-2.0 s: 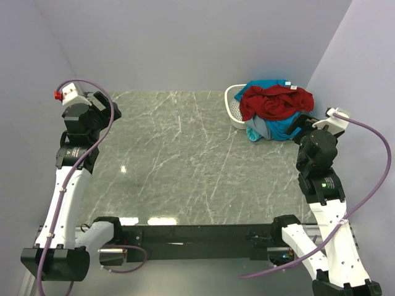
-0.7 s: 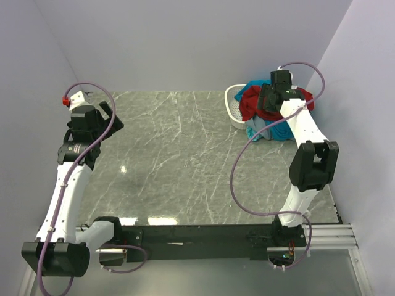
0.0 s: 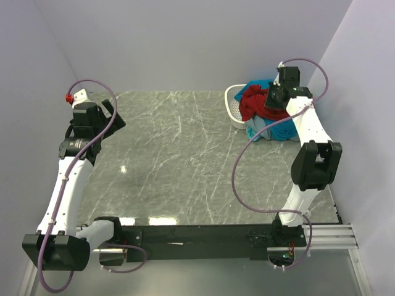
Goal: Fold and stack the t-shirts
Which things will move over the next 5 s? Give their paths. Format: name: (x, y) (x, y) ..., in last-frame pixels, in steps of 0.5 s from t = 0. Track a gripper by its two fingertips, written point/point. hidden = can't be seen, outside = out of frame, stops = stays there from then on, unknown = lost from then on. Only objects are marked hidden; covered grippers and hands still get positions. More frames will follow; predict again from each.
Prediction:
red t-shirt: (273, 102) (234, 98) (204, 133) (194, 154) (196, 154) (196, 154) (195, 153) (185, 144) (175, 144) (175, 144) (171, 142)
robot's left gripper: (100, 130)/(120, 118) (104, 120)/(123, 109) (99, 118)/(119, 107) (134, 143)/(153, 136) (156, 158)/(170, 153) (163, 159)/(171, 156) (169, 158)/(169, 158) (160, 122)/(160, 122) (147, 128)/(147, 128) (146, 129)/(146, 129) (129, 119)/(129, 119)
robot's right gripper: (266, 105)/(266, 105) (250, 57)/(250, 57) (217, 73)/(222, 72) (221, 139)/(235, 138) (222, 143)/(236, 144) (225, 144)/(239, 144) (226, 143)/(239, 144) (228, 151)/(241, 152) (231, 160)/(242, 161) (229, 160)/(234, 160) (231, 146)/(231, 146)

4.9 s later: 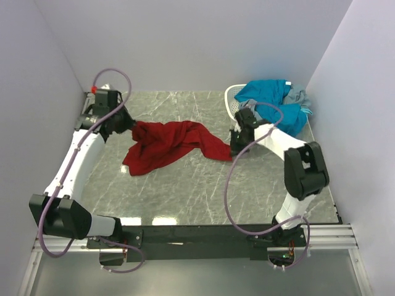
red t-shirt: (172, 145) (167, 121) (180, 154) (182, 162) (182, 163) (182, 163) (180, 158) (173, 140) (166, 127) (174, 158) (178, 160)
robot's left gripper: (134, 123)/(134, 123) (91, 93)/(91, 93) (113, 81)/(128, 75) (121, 142)/(133, 136) (118, 165)/(125, 159) (112, 181)/(117, 174) (114, 175)/(115, 173) (105, 147)/(105, 147) (44, 84)/(44, 84) (77, 131)/(77, 131) (89, 149)/(89, 149)
robot's right gripper: (231, 155)/(231, 155) (250, 102)/(250, 102) (257, 115)/(257, 115) (247, 137)/(247, 137) (245, 139)/(245, 139) (245, 142)/(245, 142) (245, 142)/(245, 142) (250, 129)/(250, 129) (268, 90)/(268, 90) (261, 139)/(274, 142) (219, 135)/(229, 135)

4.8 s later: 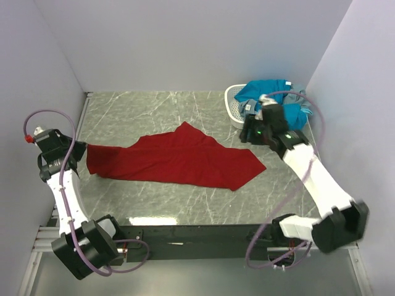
red t-shirt: (178, 160) (178, 160) (179, 160) (187, 164) (196, 174) (199, 179) (199, 179) (199, 179) (199, 179) (196, 128) (188, 111)
robot's left gripper: (85, 143)/(85, 143) (93, 156)/(93, 156) (93, 157)/(93, 157) (100, 157)/(100, 157) (100, 156)/(100, 156) (102, 155)/(102, 155) (106, 155)/(106, 155) (111, 156)/(111, 156) (109, 154)/(109, 154) (96, 102)/(96, 102) (48, 51)/(48, 51)
robot's right gripper: (240, 136)/(252, 137) (205, 135)/(215, 134) (198, 145)/(208, 143) (208, 149)/(208, 149) (224, 172)/(227, 171) (225, 142)/(232, 143) (219, 142)/(226, 142) (217, 145)/(224, 145) (219, 145)/(219, 145) (229, 91)/(229, 91) (273, 58)/(273, 58)

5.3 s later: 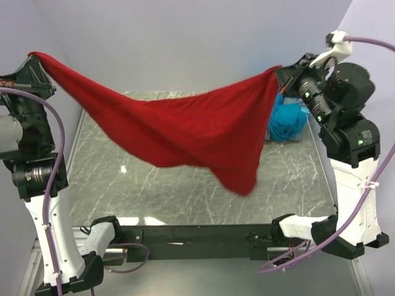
red t-shirt: (183, 126) (186, 151) (182, 164) (182, 164) (182, 164) (183, 163) (186, 149) (166, 109) (145, 132) (148, 133) (150, 134)
robot's left gripper: (33, 54)/(33, 54) (63, 101)/(63, 101) (89, 135)/(89, 135) (91, 136)/(91, 136) (91, 138)/(91, 138) (91, 138)/(91, 138) (81, 111)/(81, 111) (6, 57)/(6, 57) outside (37, 53)/(37, 53) outside
robot's right gripper: (278, 68)/(278, 68) (244, 130)/(244, 130) (231, 153)/(239, 153) (222, 156)/(228, 157) (219, 156)/(224, 157) (222, 156)/(222, 156) (231, 101)/(231, 101) (284, 55)/(284, 55) (303, 46)/(303, 46) (274, 55)/(274, 55) (312, 52)/(312, 52)

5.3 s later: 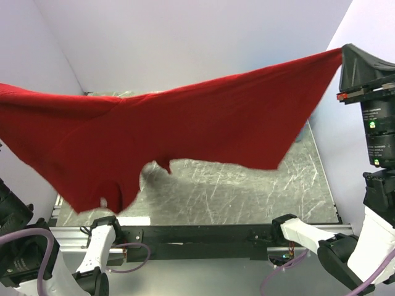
red t-shirt: (151, 135) (164, 158) (173, 177) (169, 179) (169, 179) (168, 176) (170, 158) (171, 153) (171, 153) stops
robot's left gripper: outside (25, 45)/(25, 45) (109, 106)/(119, 98) (106, 133)/(119, 121) (106, 170)/(118, 157) (108, 168)/(119, 156) (119, 137)/(130, 128) (121, 127)/(133, 117) (116, 141)/(129, 130) (119, 165)/(132, 154) (117, 155)/(129, 145)
robot's right gripper: (344, 39)/(344, 39) (288, 34)/(288, 34) (220, 98)/(231, 97) (214, 104)/(226, 102) (195, 144)/(204, 141) (196, 152)/(205, 150) (201, 133)/(209, 134) (203, 130)/(212, 130) (201, 132)/(210, 131) (203, 156)/(212, 155) (208, 148)/(217, 148)

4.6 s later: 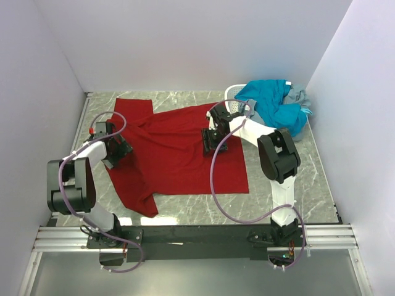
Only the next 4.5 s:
red t-shirt: (172, 152) (172, 149) (172, 144) stops
robot's left gripper: (118, 164)/(130, 153) (117, 152)/(129, 141) (120, 137)/(133, 127) (108, 142)/(122, 130) (112, 180)/(123, 168) (115, 187)/(123, 176) (118, 189)/(124, 181) (122, 179)/(122, 179) (115, 170)/(118, 166) (109, 182)/(113, 177)
robot's right gripper: (204, 155)/(213, 155) (209, 145)/(218, 146) (208, 138)/(217, 139) (214, 134)/(223, 134) (224, 160)/(234, 161) (232, 171)/(242, 172) (234, 176)/(245, 178) (237, 180)/(245, 181) (239, 183)/(244, 183) (239, 183)/(244, 183)

